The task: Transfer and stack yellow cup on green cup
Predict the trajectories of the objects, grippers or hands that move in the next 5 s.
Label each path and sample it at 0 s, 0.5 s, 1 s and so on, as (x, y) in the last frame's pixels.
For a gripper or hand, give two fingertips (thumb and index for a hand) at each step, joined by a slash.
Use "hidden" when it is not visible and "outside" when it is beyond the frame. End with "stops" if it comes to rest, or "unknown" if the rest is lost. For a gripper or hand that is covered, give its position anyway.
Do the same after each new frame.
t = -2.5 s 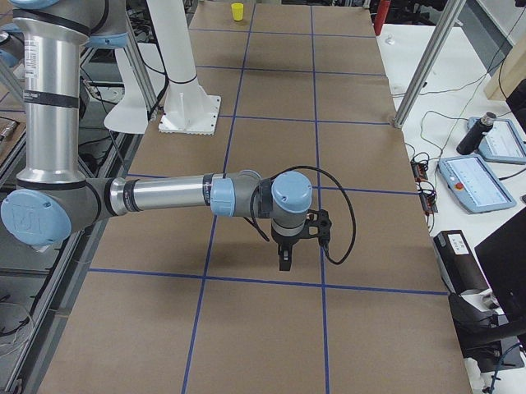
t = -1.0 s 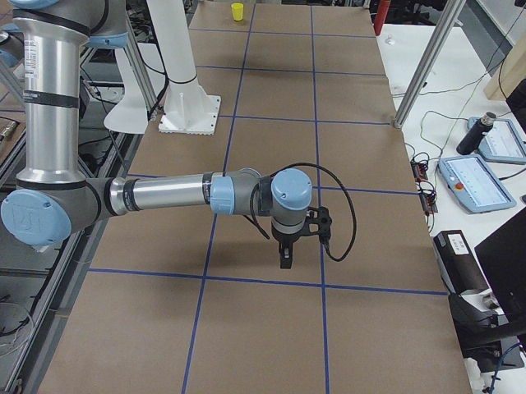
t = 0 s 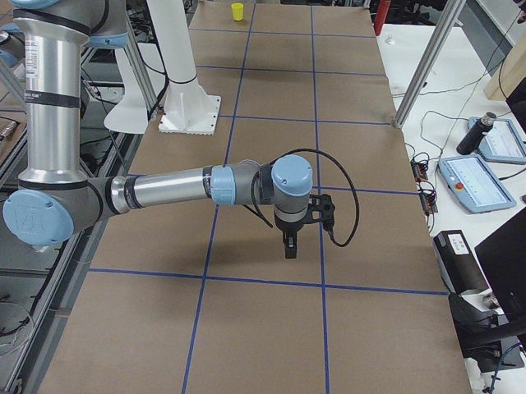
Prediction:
human hand: outside outside (509, 21)/(503, 20) (508, 22)/(502, 21) (506, 23)/(500, 23) (505, 24)/(497, 24) (503, 23)/(495, 22) stops
robot's left gripper: outside/(283, 2) outside/(270, 6) outside/(261, 7) (242, 6)/(254, 13) (237, 6)/(249, 11) (235, 9)/(248, 12) (234, 11)/(247, 13) (233, 8)/(245, 9) (231, 9)/(244, 10) stops
robot's right gripper: (288, 224)/(290, 252) (290, 216)/(293, 245) (292, 209)/(295, 238) stops

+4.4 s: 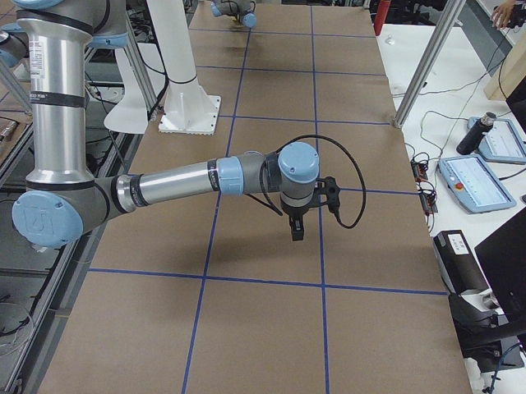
yellow cup: hidden hidden hidden hidden hidden hidden hidden hidden (296, 1) (310, 7) (324, 12)
human hand: (499, 23)/(491, 21) (499, 23)/(491, 21) (500, 21)/(493, 18) (501, 19)/(494, 16) (507, 15)/(501, 12) (514, 12)/(508, 8) outside outside outside outside outside
robot's left gripper: (229, 10)/(242, 11) (228, 9)/(241, 10) (228, 8)/(240, 9) (229, 7)/(238, 8) (229, 4)/(238, 6) outside/(241, 1) outside outside outside outside/(323, 6) (330, 5)/(336, 12)
robot's right gripper: (292, 206)/(296, 234) (292, 206)/(296, 234) (292, 206)/(296, 234) (292, 206)/(296, 235) (292, 207)/(295, 235) (291, 209)/(294, 237) (290, 209)/(293, 238) (291, 209)/(293, 237) (293, 208)/(294, 236) (293, 208)/(294, 236) (303, 199)/(306, 226)

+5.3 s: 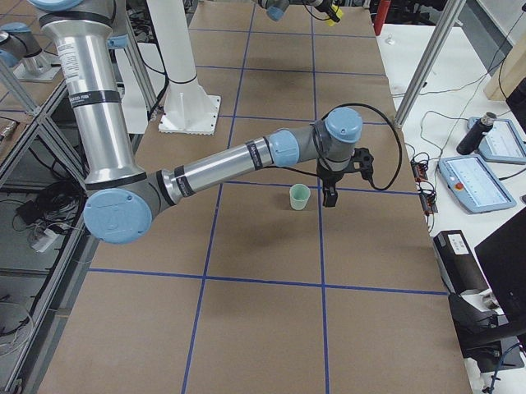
yellow cup: (334, 16) (334, 29) (329, 42) (319, 55) (307, 60) (294, 65) (281, 70) (277, 73) (272, 77) (267, 81) (268, 82)
robot's left gripper: (334, 12)/(339, 20) (336, 30)/(340, 38) (333, 44)/(333, 52) (324, 56)/(320, 60) (310, 64)/(301, 67) (297, 71)/(287, 72) (289, 76)/(278, 76) (277, 83)/(265, 83) (271, 89)/(259, 88) stops
robot's right gripper: (321, 180)/(325, 205) (339, 149)/(341, 171) (340, 126)/(338, 147) (333, 113)/(331, 135) (320, 97)/(319, 119) (302, 83)/(302, 105) (291, 75)/(291, 96) (285, 78)/(285, 97) (280, 81)/(280, 97) (277, 82)/(277, 98) (275, 85)/(274, 98)

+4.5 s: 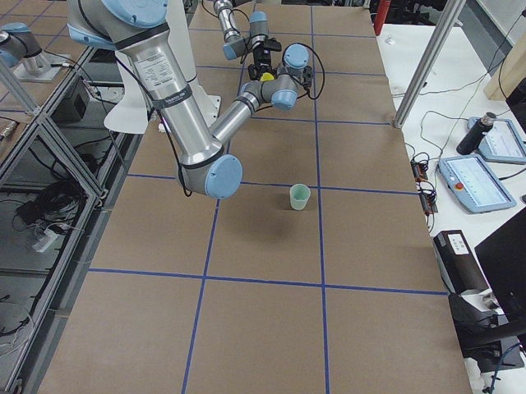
robot's right gripper: (277, 82)/(276, 98) (275, 85)/(274, 98) (274, 86)/(273, 98) (273, 88)/(273, 98) (272, 91)/(272, 97) stops

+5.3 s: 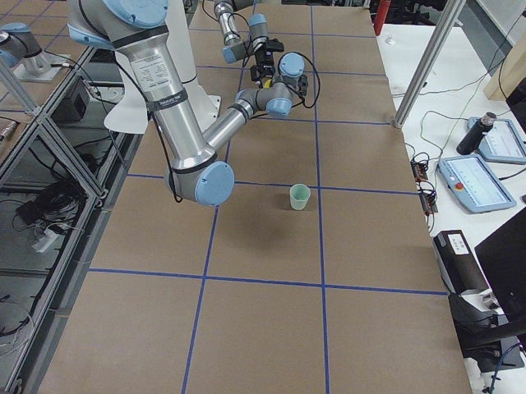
yellow cup: (270, 88) hidden hidden hidden (312, 154) (310, 165) (306, 177) (303, 183) stops
robot's left gripper: (279, 91)/(262, 90) (279, 90)/(262, 89) (281, 89)/(264, 89) (286, 88)/(270, 88) (299, 82)/(284, 84) (317, 62)/(306, 64) (329, 38)/(321, 42) (332, 31)/(324, 35) stops
robot's right gripper: (272, 99)/(272, 100) (276, 104)/(276, 105) (295, 114)/(295, 115) (315, 129)/(315, 129) (320, 152)/(320, 153) (316, 176)/(316, 176) (312, 182)/(312, 183) (311, 186)/(312, 187) stops

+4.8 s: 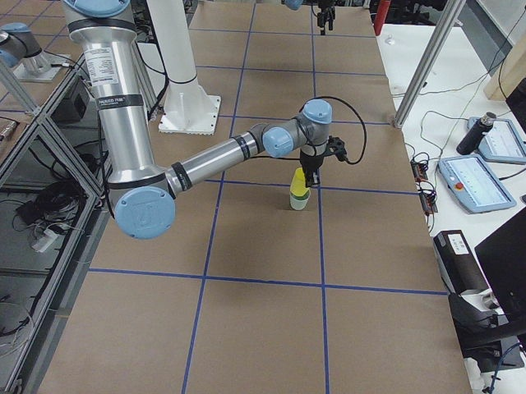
yellow cup: (299, 182) (299, 186) (300, 189) (300, 193) (300, 194) (300, 194) hidden hidden hidden hidden (300, 194)
robot's left gripper: (331, 30)/(323, 35) (331, 30)/(323, 35) (331, 30)/(323, 35) (331, 29)/(324, 34) (334, 21)/(327, 26) outside/(327, 7) outside outside outside outside outside
robot's right gripper: (308, 185)/(308, 186) (309, 188)/(309, 189) (308, 190)/(309, 191) (306, 185)/(309, 194) (310, 179)/(317, 198) (314, 195)/(322, 217) (303, 222)/(312, 247) (296, 236)/(303, 263) (290, 245)/(295, 273) (286, 241)/(290, 270) (282, 244)/(285, 273)

